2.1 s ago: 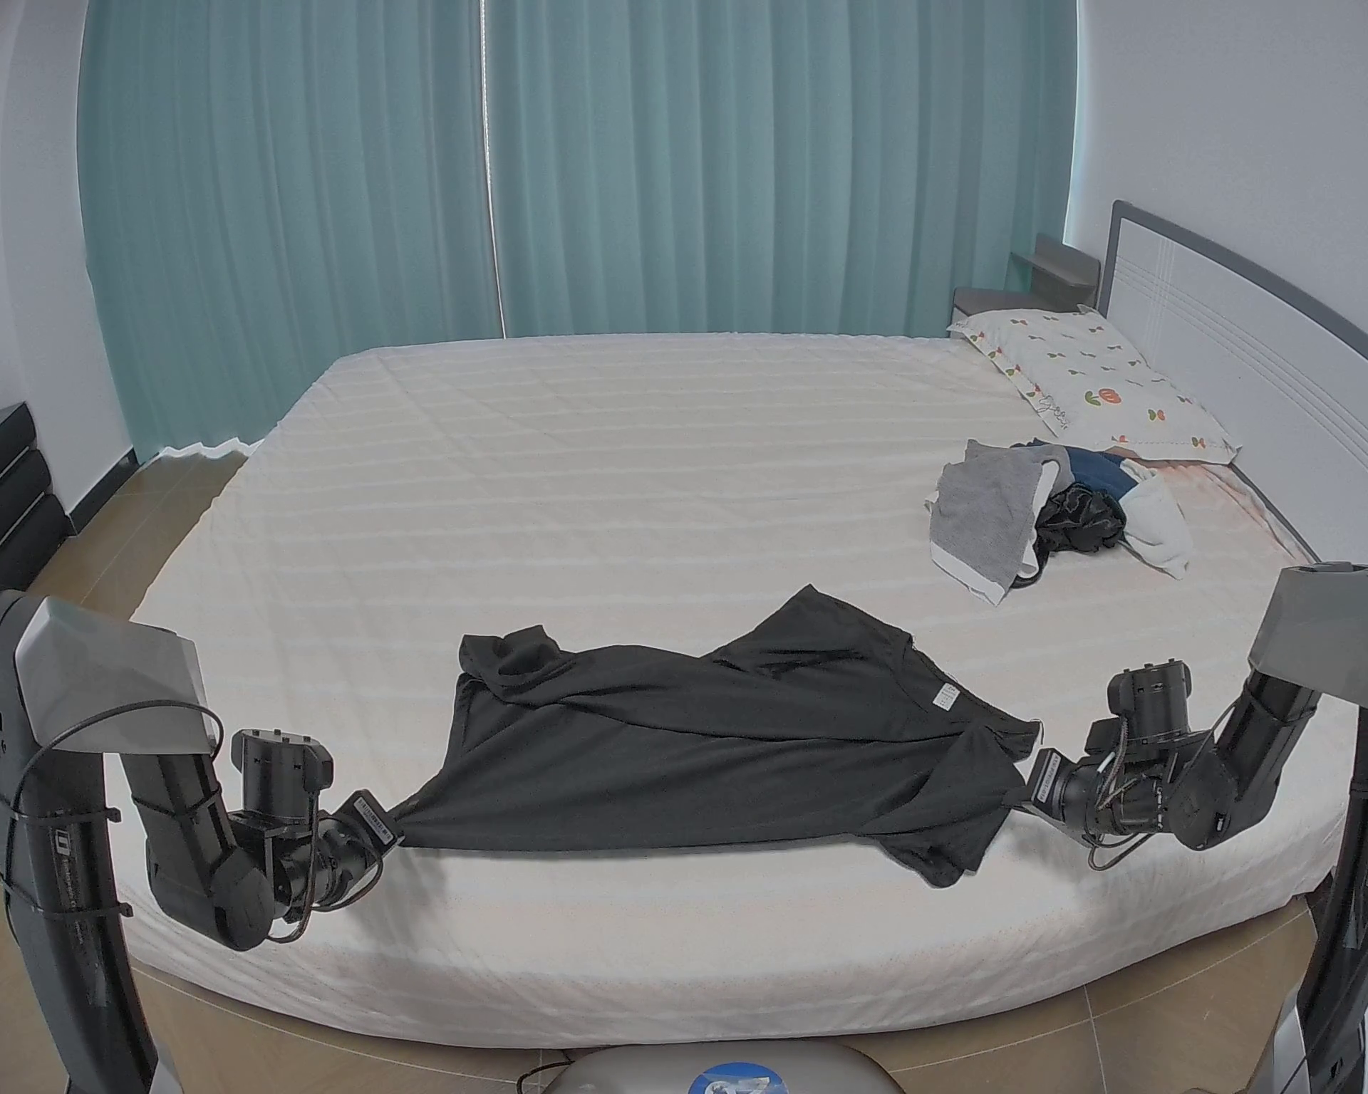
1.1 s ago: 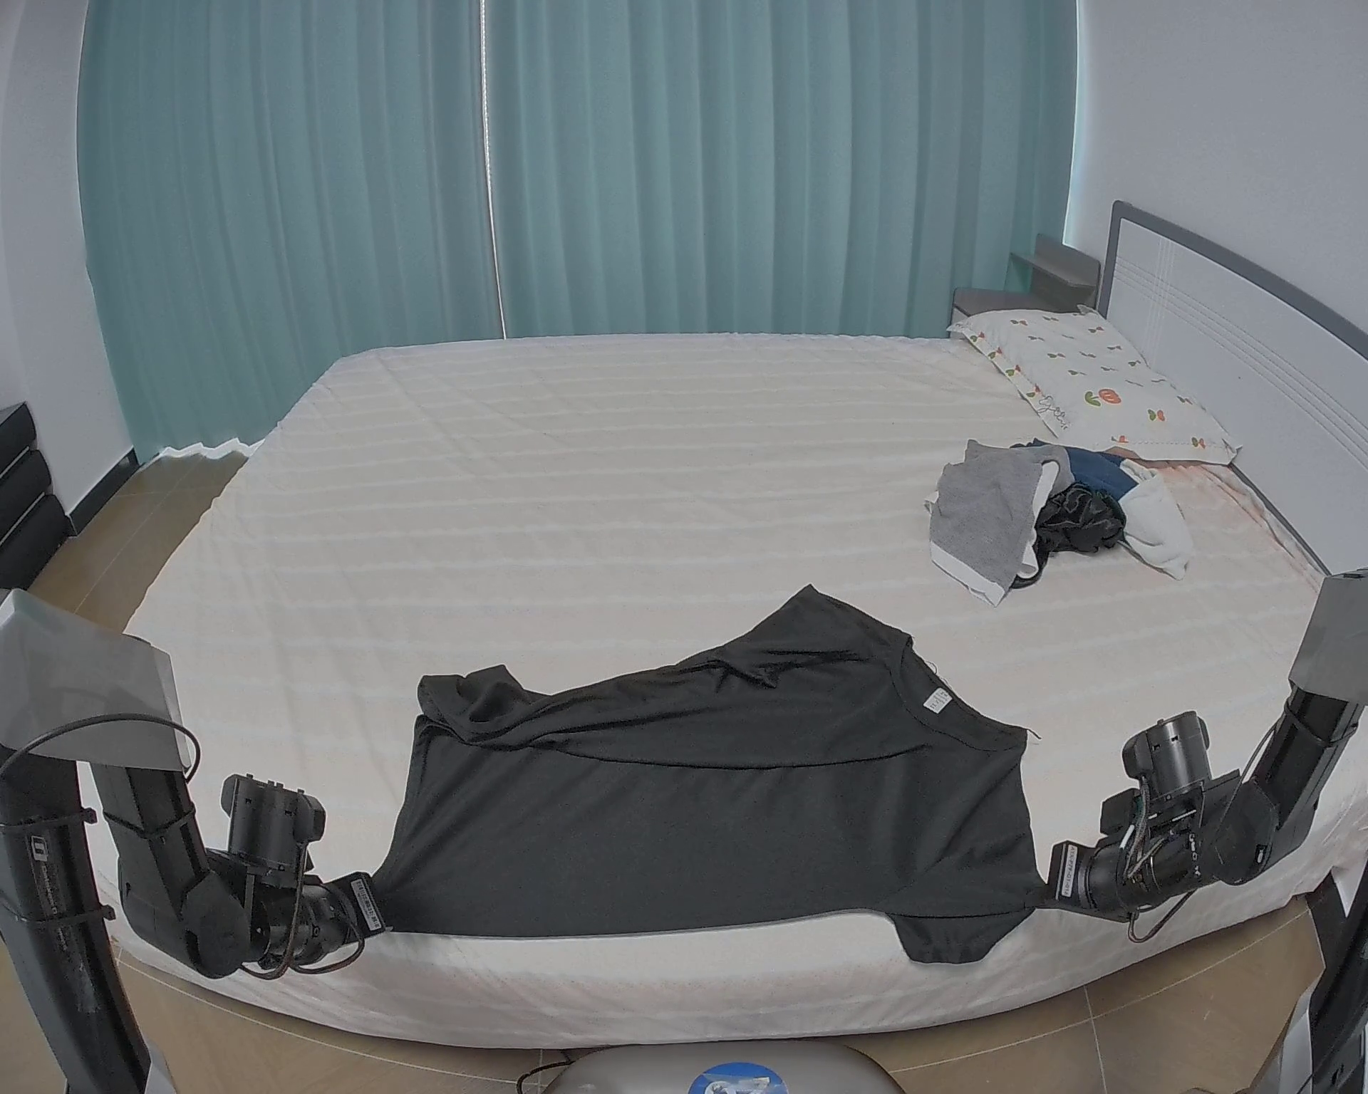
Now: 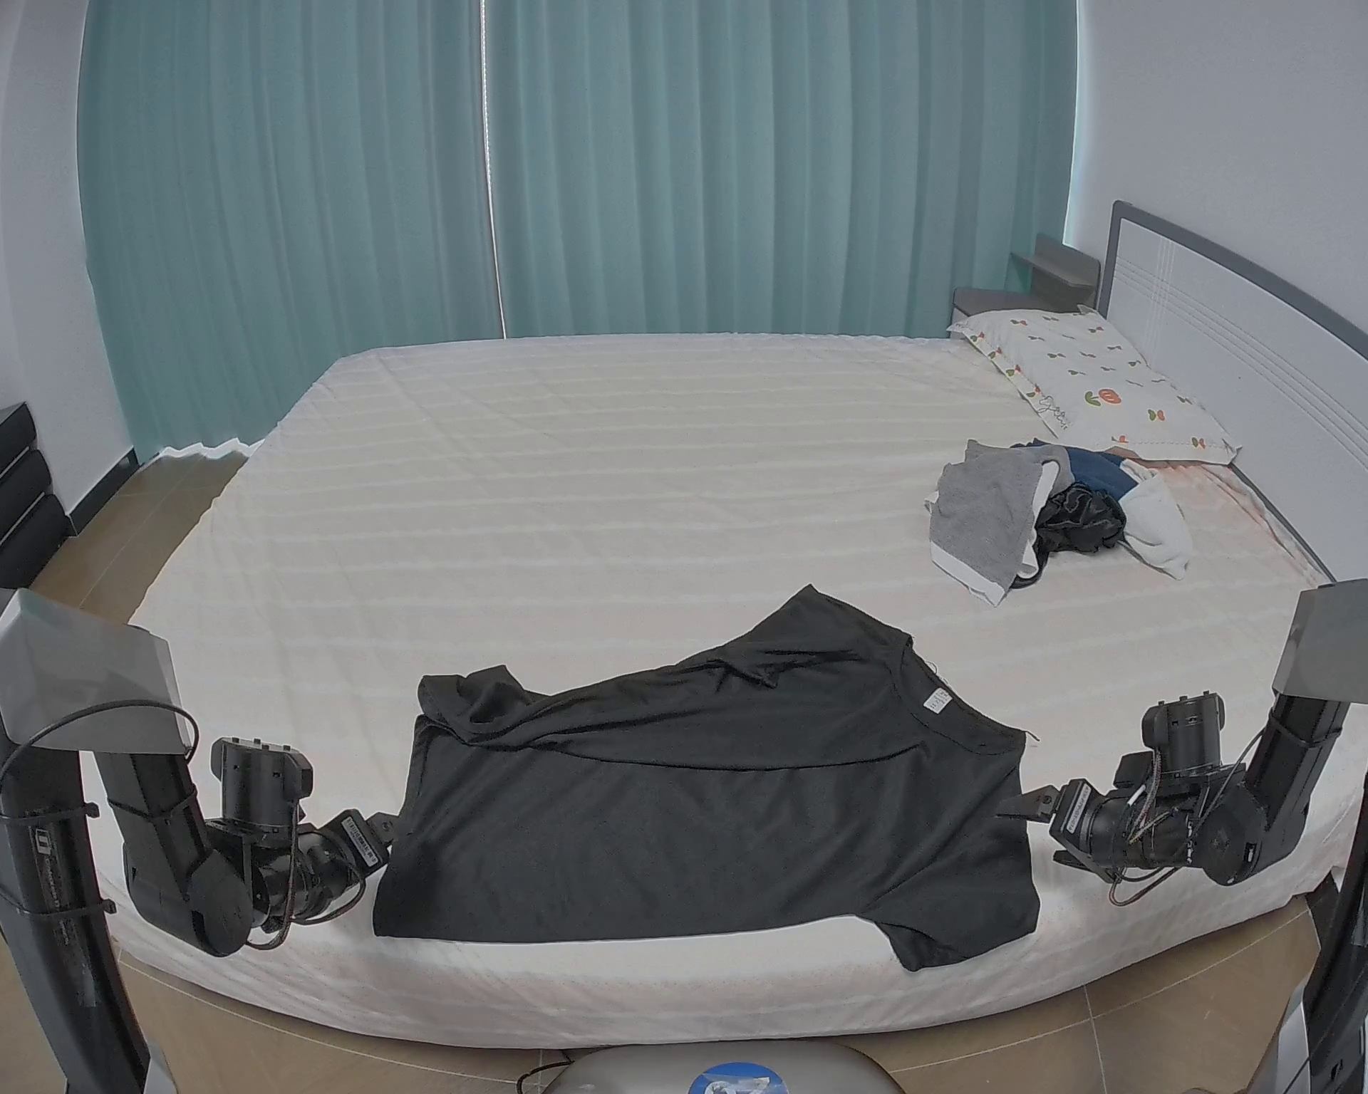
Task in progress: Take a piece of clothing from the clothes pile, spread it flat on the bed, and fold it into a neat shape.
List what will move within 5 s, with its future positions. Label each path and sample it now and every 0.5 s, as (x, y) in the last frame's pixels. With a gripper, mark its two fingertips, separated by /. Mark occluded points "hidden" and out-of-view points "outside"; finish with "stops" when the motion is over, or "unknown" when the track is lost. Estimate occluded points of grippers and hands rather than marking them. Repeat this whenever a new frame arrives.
black T-shirt: (729, 793) (725, 818) (722, 838) (722, 838) (722, 838) (722, 837) (717, 832) stops
robot's left gripper: (338, 872)/(406, 826) (350, 852)/(410, 797) (362, 781)/(418, 718) (430, 741)/(492, 684) (431, 778)/(499, 726) (441, 766)/(489, 729) (435, 700)/(438, 695) (425, 710)/(443, 689) (381, 723)/(427, 656) (380, 717)/(426, 658) (384, 647)/(386, 643)

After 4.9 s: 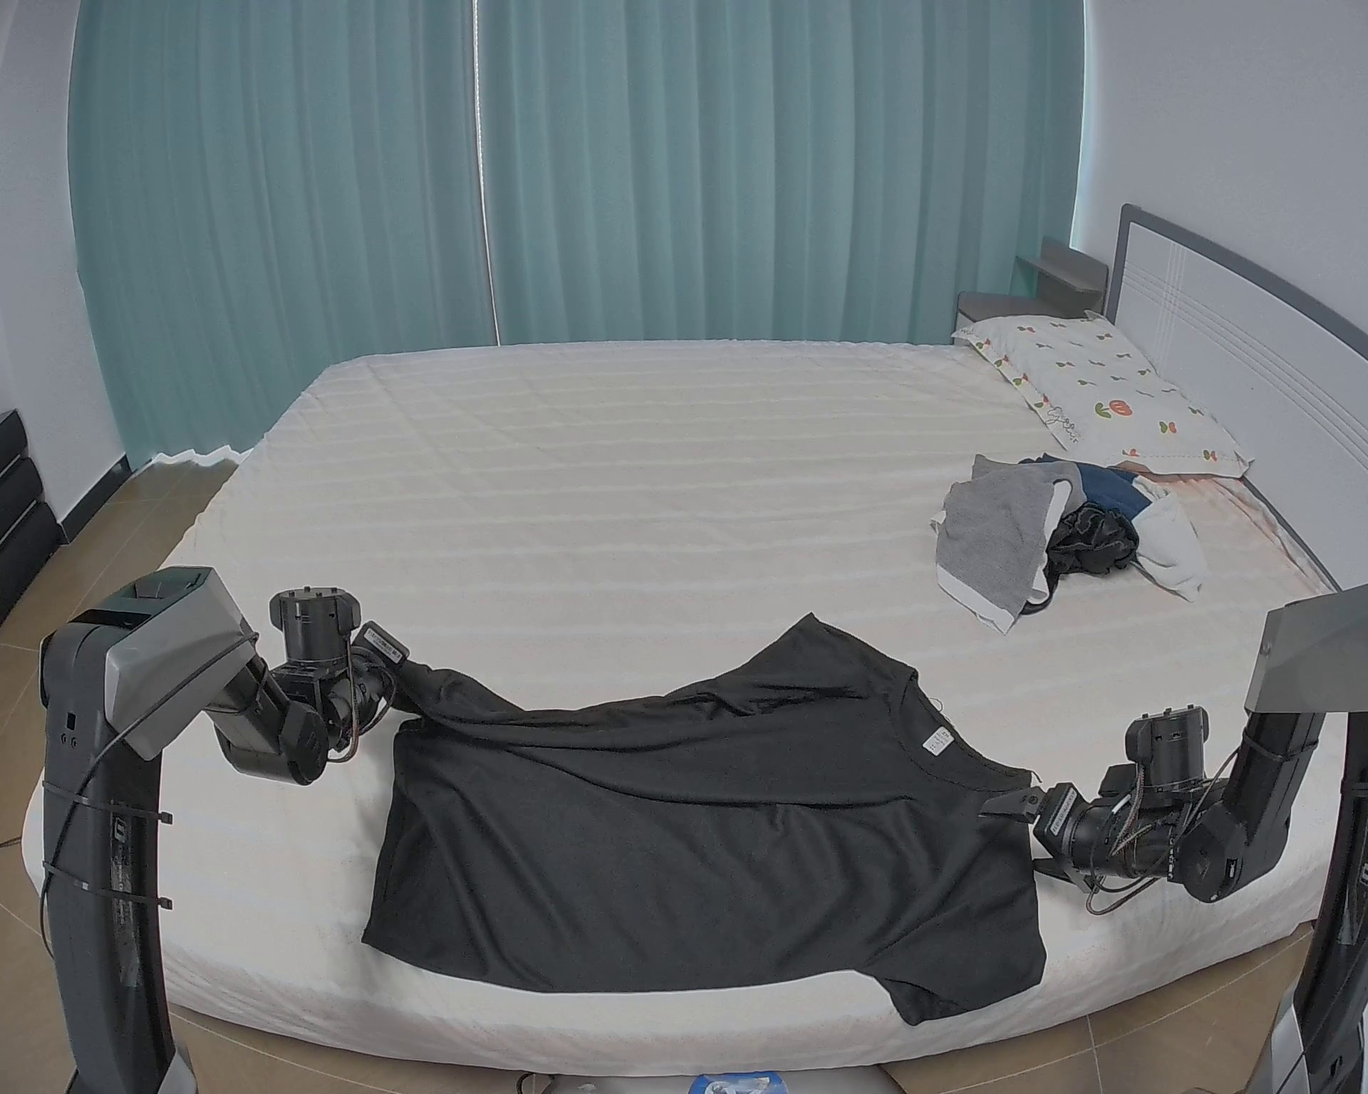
black T-shirt: (714, 829) (711, 826) (708, 823) (708, 823) (706, 807) (705, 795) (703, 784) (703, 782) (698, 780) stops
robot's left gripper: (387, 660)/(389, 657) (384, 601)/(386, 597) (374, 652)/(415, 592) (365, 694)/(409, 627) (356, 777)/(395, 702) (366, 844)/(421, 789) (372, 870)/(435, 825) (395, 870)/(416, 859) (376, 896)/(381, 893) (355, 908)/(360, 906) (358, 909)/(364, 907)
robot's right gripper: (987, 804)/(1036, 856) (987, 805)/(1036, 858) (988, 807)/(1036, 859) (988, 807)/(1036, 860) (1001, 793)/(1046, 849) (1007, 792)/(1050, 848) (1003, 798)/(1047, 854) (1003, 799)/(1047, 854) (1002, 805)/(1048, 859) (997, 812)/(1045, 862) (978, 847)/(1020, 876)

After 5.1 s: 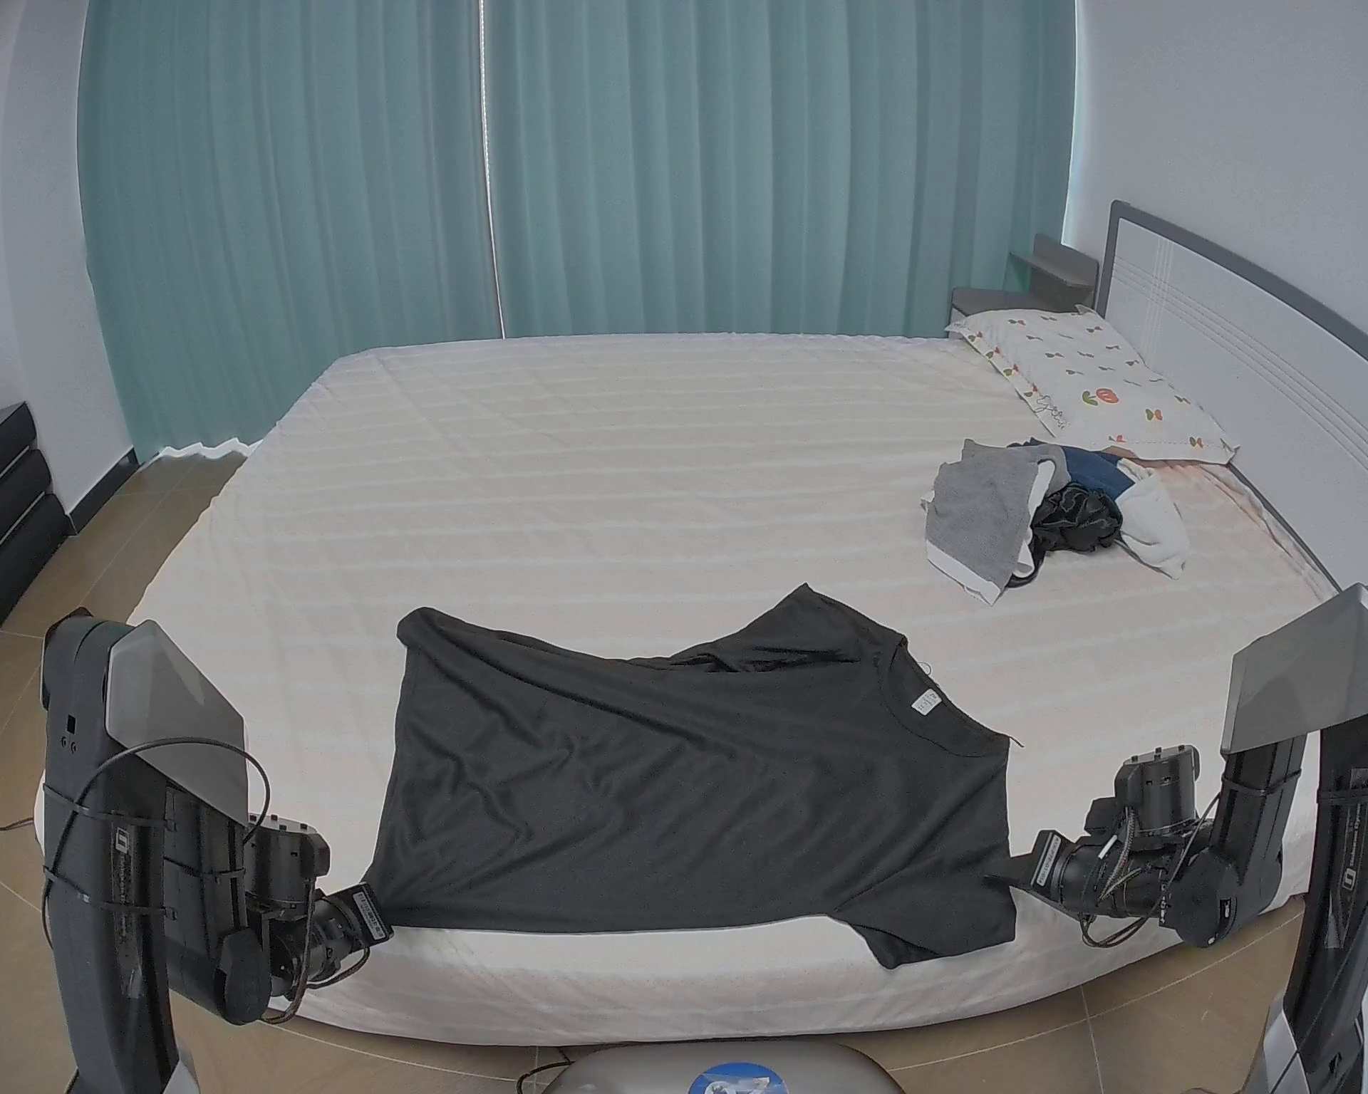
black T-shirt: (690, 780) (689, 780) (688, 780) (686, 780) (685, 786) (684, 792) (684, 797) (684, 797) (686, 799) (699, 811) (711, 822)
robot's left gripper: (358, 910)/(363, 908) (346, 904)/(351, 902) (342, 895)/(347, 893) (344, 893)/(350, 891) (341, 894)/(346, 892) (330, 918)/(336, 917) (301, 926)/(369, 914) (300, 873)/(376, 846) (310, 845)/(372, 802) (317, 850)/(376, 805) (320, 851)/(379, 806)
robot's right gripper: (992, 861)/(1012, 873) (1030, 883)/(1033, 884) (971, 873)/(1029, 887) (944, 900)/(993, 911) (993, 920)/(997, 921) (1002, 943)/(1005, 943) (971, 927)/(1025, 929) (988, 839)/(1044, 867) stops

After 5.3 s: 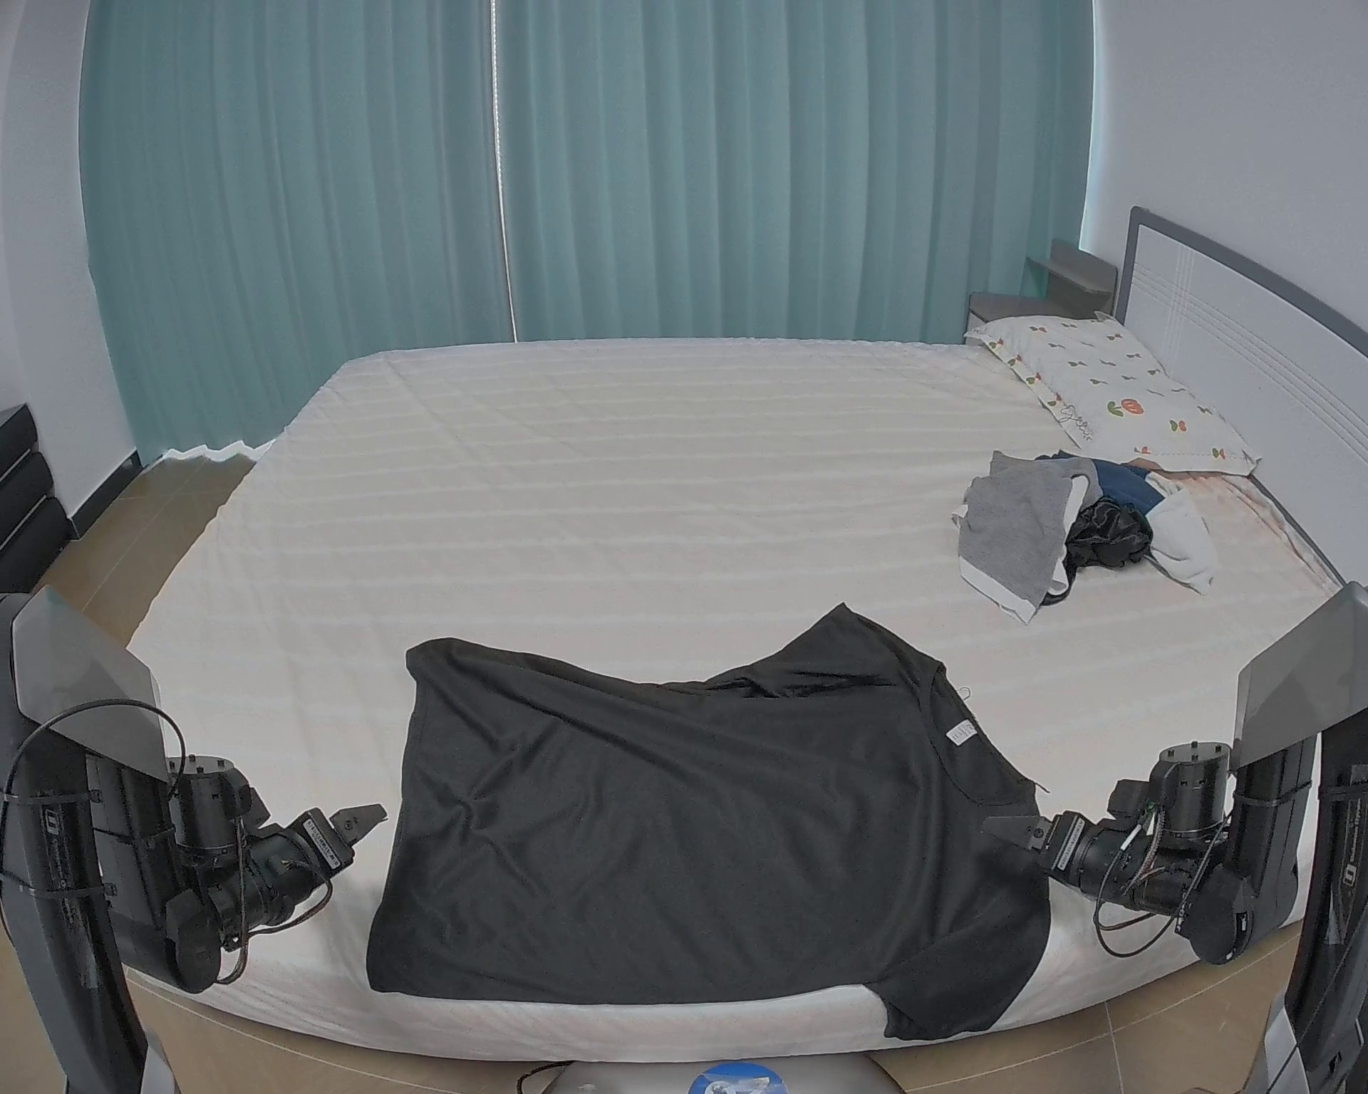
black T-shirt: (718, 829) (733, 839) (733, 859) (733, 863) (733, 863) (733, 863) (738, 855) (745, 839) stops
robot's left gripper: (321, 855)/(380, 810) (324, 857)/(382, 810) (326, 855)/(383, 808) (341, 857)/(392, 803) (386, 854)/(431, 792) (390, 855)/(437, 794) (390, 855)/(437, 794) (390, 855)/(437, 794) (390, 856)/(437, 795) (383, 838)/(421, 769) (372, 821)/(409, 750)
robot's right gripper: (991, 819)/(1043, 853) (1002, 798)/(1054, 833) (958, 744)/(1016, 778) (882, 665)/(947, 708) (858, 657)/(921, 705) (883, 664)/(901, 678) (916, 597)/(919, 600) (906, 527)/(909, 530) (872, 532)/(929, 579) (914, 585)/(969, 629) (908, 626)/(965, 663)

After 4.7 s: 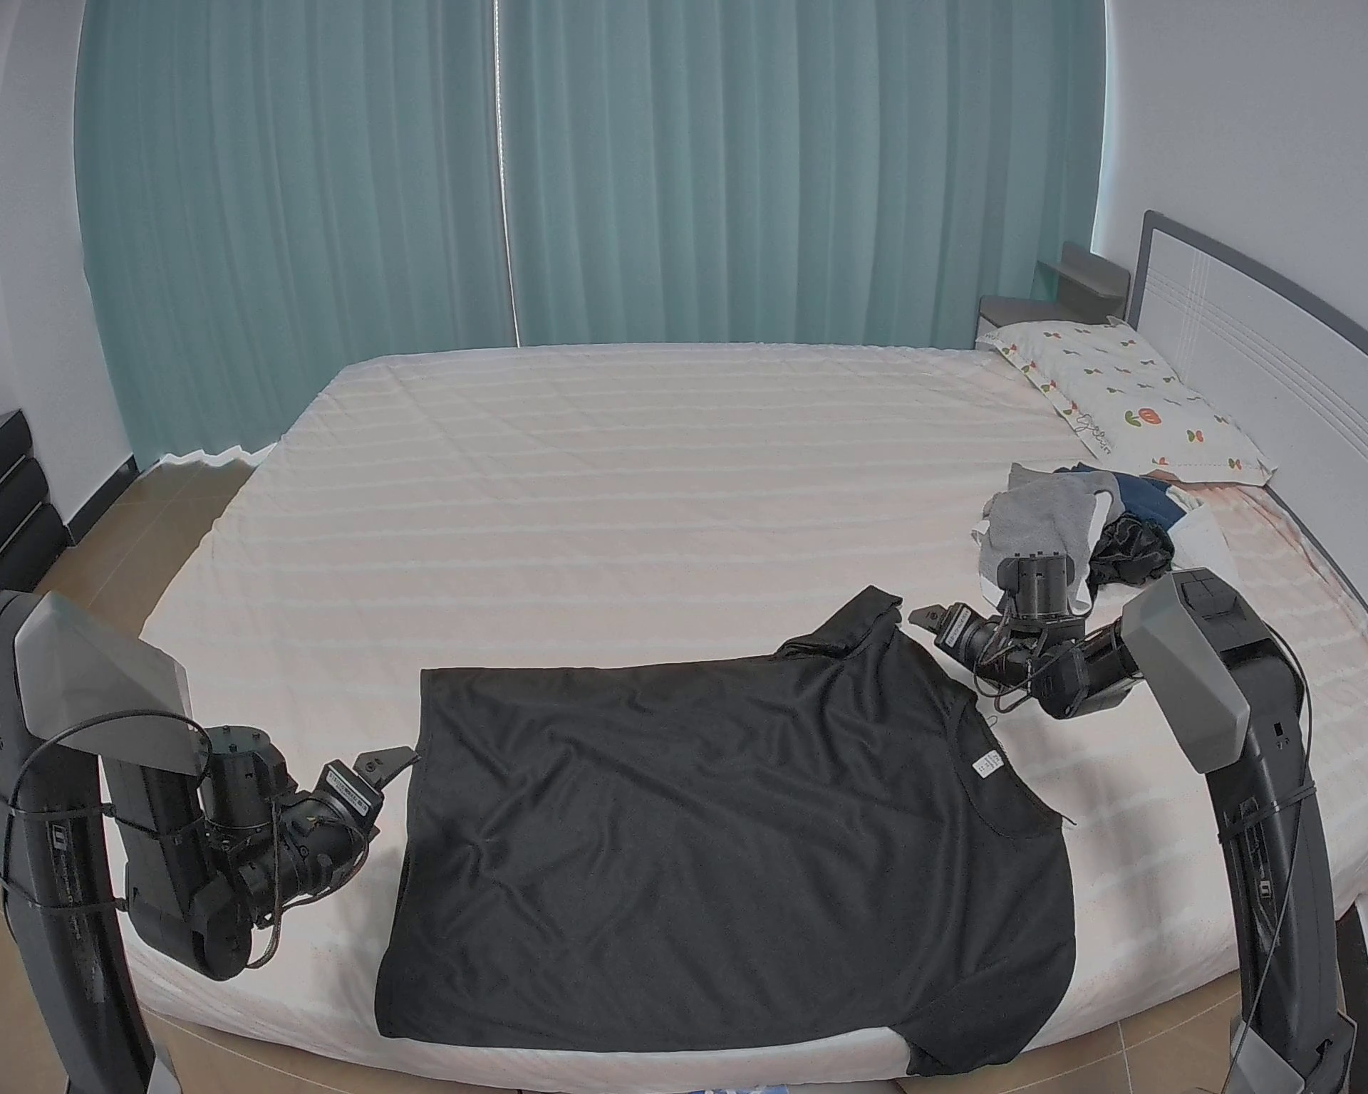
robot's left gripper: (374, 825)/(411, 754) (372, 821)/(409, 749) (361, 803)/(398, 731) (362, 730)/(410, 664) (406, 667)/(455, 605) (418, 679)/(468, 623) (433, 679)/(464, 649) (431, 644)/(434, 641) (428, 647)/(431, 644) (434, 655)/(436, 652) (412, 680)/(461, 628)
robot's right gripper: (917, 611)/(972, 652) (911, 634)/(954, 660) (957, 632)/(960, 634) (975, 626)/(978, 629) (981, 624)/(983, 626) (982, 624)/(985, 626) (982, 623)/(985, 625) (994, 598)/(996, 600) (989, 602)/(992, 604) (986, 615)/(989, 617) (960, 603)/(1015, 641)

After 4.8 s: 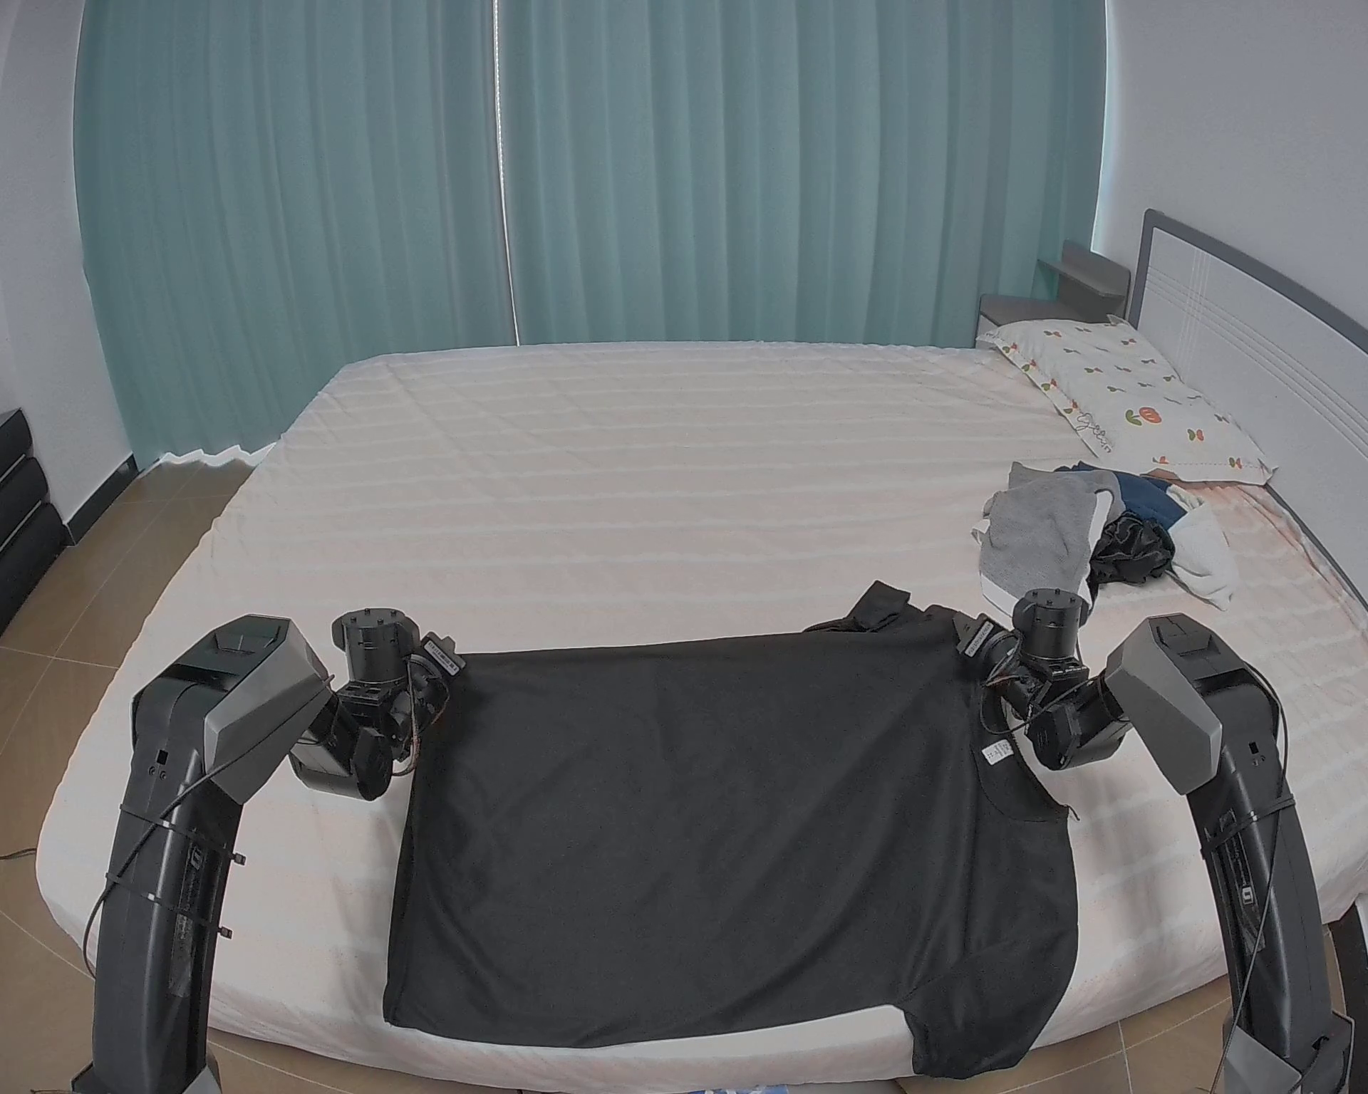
black T-shirt: (744, 829) (744, 829) (744, 817) (744, 788) (744, 758) (728, 747) (699, 742) (691, 748) stops
robot's left gripper: (425, 667)/(447, 643) (407, 680)/(455, 626) (376, 666)/(421, 601) (366, 781)/(418, 712) (388, 859)/(439, 791) (399, 853)/(446, 782) (396, 839)/(443, 769) (330, 859)/(392, 817) (336, 893)/(402, 860) (353, 898)/(421, 868) (350, 900)/(418, 869)
robot's right gripper: (967, 611)/(1003, 636) (974, 597)/(1028, 636) (1004, 651)/(1058, 693) (1047, 760)/(1099, 804) (1061, 802)/(1108, 845) (1036, 831)/(1086, 868) (1018, 821)/(1068, 857) (975, 812)/(1023, 854) (968, 830)/(1016, 872) stops

